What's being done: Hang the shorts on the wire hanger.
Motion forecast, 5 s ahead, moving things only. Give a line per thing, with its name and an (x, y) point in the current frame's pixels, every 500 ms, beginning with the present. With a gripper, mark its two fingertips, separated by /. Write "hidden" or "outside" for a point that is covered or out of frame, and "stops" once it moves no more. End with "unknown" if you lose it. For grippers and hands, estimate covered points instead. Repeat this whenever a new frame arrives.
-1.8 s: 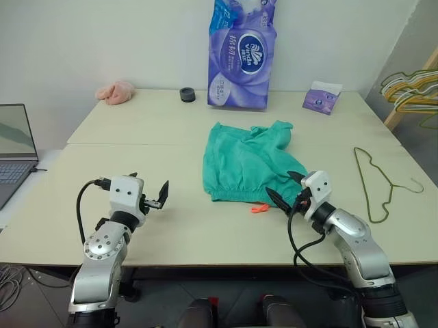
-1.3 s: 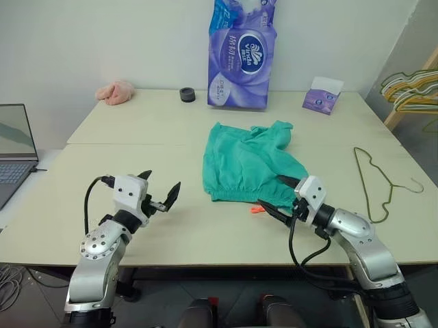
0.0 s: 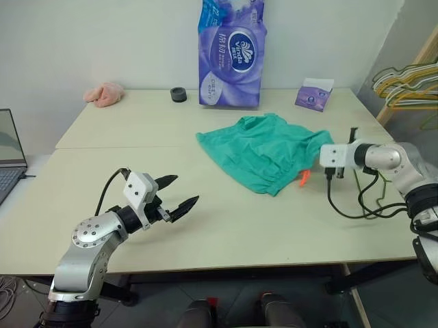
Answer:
green shorts: (264, 152) (265, 154) (266, 154) (263, 153) (258, 155) (252, 162) (249, 170) (253, 181) (246, 127) (236, 71) (223, 139)
olive green wire hanger: (375, 181) (372, 180) (369, 180) (367, 179) (365, 178) (361, 177) (356, 174) (351, 171) (351, 167) (353, 164) (346, 165)
left gripper: (178, 176)/(199, 196) (174, 176)/(194, 196) (167, 177)/(185, 197) (172, 170)/(190, 193) (180, 154)/(196, 181) (185, 149)/(195, 177) (183, 164)/(186, 175) (183, 193)/(185, 196) (181, 111)/(182, 115) (180, 37)/(180, 42) (166, 176)/(168, 181)
right gripper: (311, 157)/(311, 153) (281, 183)/(286, 169) (247, 205)/(257, 178) (247, 195)/(253, 182) (249, 189)/(252, 184) (254, 198)/(257, 192) (265, 207)/(267, 200) (291, 219)/(292, 213) (280, 127)/(281, 122) (268, 33)/(269, 29) (274, 137)/(274, 132)

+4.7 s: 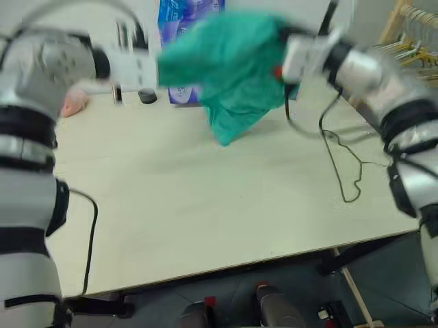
green shorts: (233, 70) (216, 184) (222, 201) (224, 206) (223, 206) (217, 207) stops
olive green wire hanger: (352, 165) (343, 165) (353, 170) (353, 170) (355, 171) (348, 168) (343, 169) (320, 165) (282, 160) (245, 154) (238, 152)
left gripper: (182, 64)/(182, 68) (156, 251)/(158, 256) (164, 274)/(166, 278) (179, 261)/(166, 301) (217, 181)/(219, 216) (229, 170)/(231, 206) (231, 172)/(231, 208) (221, 170)/(223, 203) (206, 168)/(210, 195) (191, 165)/(197, 187) (195, 175)/(200, 192)
right gripper: (277, 35)/(279, 30) (272, 204)/(272, 200) (281, 223)/(280, 219) (287, 243)/(276, 211) (323, 176)/(340, 164) (337, 173)/(351, 167) (345, 175)/(349, 171) (328, 168)/(329, 165) (297, 156)/(298, 153) (266, 145)/(267, 141) (258, 149)/(260, 140)

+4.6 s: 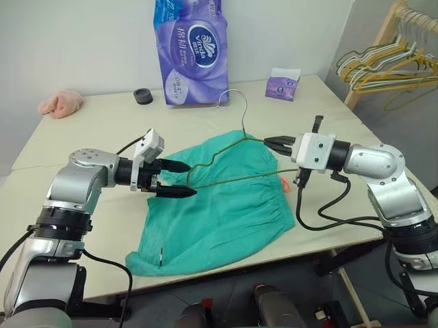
green shorts: (215, 205) (215, 205) (215, 205) (216, 205) (216, 204) (217, 204) (217, 204) (218, 204) (212, 203) (205, 201) (195, 193)
olive green wire hanger: (243, 151) (237, 152) (231, 154) (235, 164) (239, 174) (242, 173) (261, 169) (325, 178) (317, 183) (306, 187) (286, 187)
left gripper: (192, 168)/(198, 192) (196, 177)/(200, 192) (201, 187)/(203, 191) (201, 190)/(202, 195) (201, 194)/(202, 199) (200, 185)/(202, 194) (199, 167)/(203, 183) (189, 169)/(194, 182) (193, 173)/(198, 187) stops
right gripper: (264, 142)/(264, 139) (257, 150)/(258, 141) (250, 159)/(253, 143) (263, 179)/(265, 162) (272, 193)/(274, 184) (275, 200)/(277, 196) (288, 203)/(290, 199) (335, 221)/(337, 218) (329, 228)/(331, 225) (323, 233)/(325, 229) (318, 223)/(320, 219)

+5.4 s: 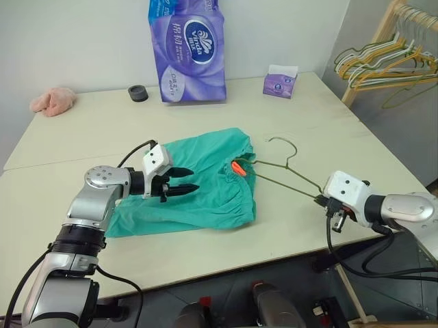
green shorts: (190, 184) (192, 182) (193, 180) (194, 176) (196, 172) (196, 167) (187, 166) (178, 172) (176, 178) stops
olive green wire hanger: (277, 172) (278, 174) (274, 174) (266, 161) (263, 154) (258, 140) (236, 126) (216, 137) (205, 148) (207, 151) (220, 151)
left gripper: (194, 172)/(200, 187) (196, 172)/(202, 186) (197, 173)/(204, 187) (199, 171)/(206, 185) (200, 169)/(207, 183) (196, 158)/(206, 174) (177, 111)/(195, 136) (164, 95)/(174, 128) (174, 126)/(174, 160) (177, 156)/(180, 163) (185, 161)/(188, 167)
right gripper: (313, 200)/(315, 197) (292, 210)/(294, 207) (275, 214)/(276, 212) (260, 197)/(262, 194) (252, 188)/(254, 184) (247, 175)/(248, 172) (240, 169)/(242, 165) (235, 178)/(237, 174) (237, 180)/(239, 177) (243, 176)/(246, 172) (268, 189)/(270, 172)

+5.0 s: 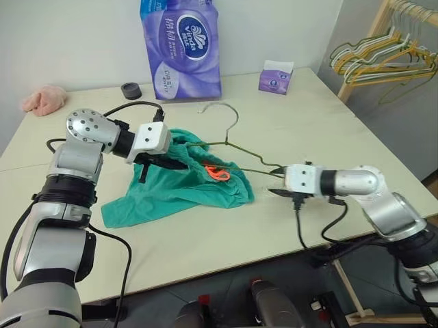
green shorts: (177, 180) (175, 180) (175, 178) (181, 178) (186, 178) (192, 180) (194, 180) (195, 180) (197, 180) (199, 184) (198, 185)
olive green wire hanger: (220, 151) (214, 136) (208, 131) (203, 130) (196, 121) (191, 129) (197, 125) (200, 124) (203, 120) (197, 137) (191, 155)
left gripper: (185, 161)/(188, 167) (180, 156)/(183, 161) (174, 152)/(177, 157) (170, 153)/(174, 159) (168, 153)/(171, 159) (161, 159)/(164, 165) (168, 156)/(171, 162) (170, 156)/(173, 161) (173, 156)/(176, 161) (165, 171)/(168, 177) (155, 177)/(157, 183)
right gripper: (268, 189)/(270, 172) (258, 204)/(274, 183) (221, 195)/(240, 182) (247, 176)/(249, 172) (254, 169)/(256, 165) (264, 168)/(266, 165) (251, 193)/(266, 180) (247, 187)/(259, 176) (256, 176)/(260, 172) (267, 174)/(269, 171) (266, 175)/(268, 171)

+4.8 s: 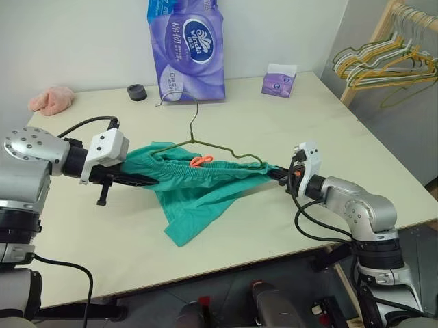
green shorts: (198, 184) (199, 185) (208, 186) (214, 187) (215, 188) (216, 190) (242, 195) (281, 200) (358, 181) (404, 171) (415, 170)
olive green wire hanger: (191, 148) (190, 164) (205, 167) (216, 169) (220, 172) (225, 170) (255, 159) (316, 165) hidden hidden hidden
left gripper: (157, 177)/(159, 182) (151, 178)/(153, 183) (167, 181)/(170, 187) (179, 183)/(181, 189) (181, 185)/(184, 191) (182, 165)/(192, 186) (163, 136)/(176, 160) (208, 145)/(214, 175) (266, 150)/(267, 187) (313, 126)/(315, 171) (344, 103)/(347, 155)
right gripper: (266, 174)/(268, 170) (265, 176)/(267, 173) (264, 187)/(270, 171) (263, 193)/(270, 169) (250, 191)/(256, 174) (255, 189)/(257, 183) (280, 191)/(283, 187) (320, 207)/(323, 204) outside outside outside

